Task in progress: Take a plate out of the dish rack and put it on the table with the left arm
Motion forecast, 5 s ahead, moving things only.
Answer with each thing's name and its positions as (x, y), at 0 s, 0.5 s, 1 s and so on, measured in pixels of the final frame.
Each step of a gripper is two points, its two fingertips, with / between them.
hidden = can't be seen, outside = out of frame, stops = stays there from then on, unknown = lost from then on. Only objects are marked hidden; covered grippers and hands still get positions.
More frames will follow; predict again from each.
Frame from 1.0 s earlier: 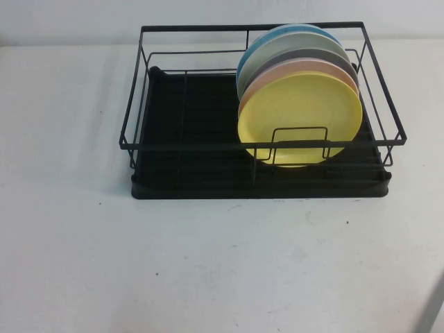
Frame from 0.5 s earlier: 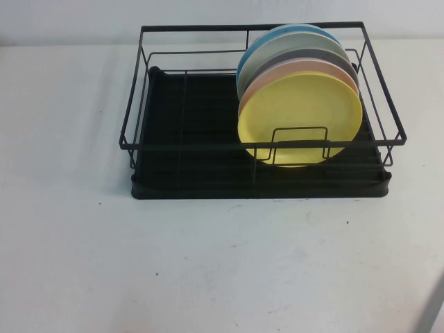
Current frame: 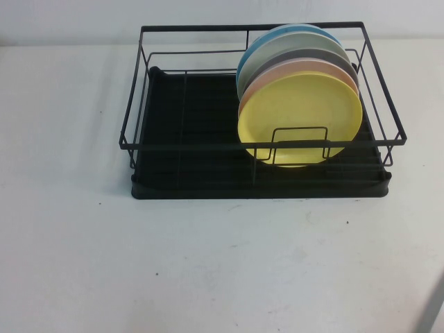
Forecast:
yellow plate: (300, 119) (300, 119) (300, 119) (300, 119) (300, 119) (300, 119) (300, 119) (300, 119) (317, 86) (334, 125) (286, 265)
robot's left gripper: outside outside (49, 207)/(49, 207) (181, 140)/(181, 140) (234, 80)/(252, 105) (273, 68)/(289, 96) (280, 71)/(295, 99) (279, 85)/(293, 105) (286, 21)/(290, 26) (287, 86)/(291, 89) (234, 239)/(238, 239)

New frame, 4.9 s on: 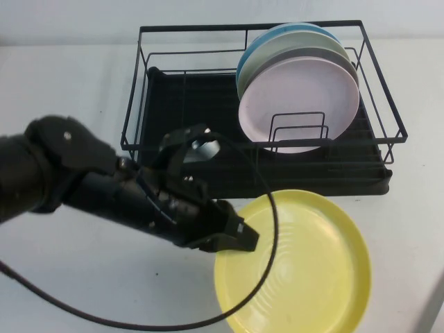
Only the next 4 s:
yellow plate: (293, 268) (257, 256) (253, 261) stops
robot's left gripper: (255, 238)/(259, 239) (217, 238)/(225, 238) (188, 214)/(205, 220) (167, 200)/(167, 200) (7, 305)/(7, 305) outside outside (0, 314)/(0, 314) (1, 314)/(1, 314)

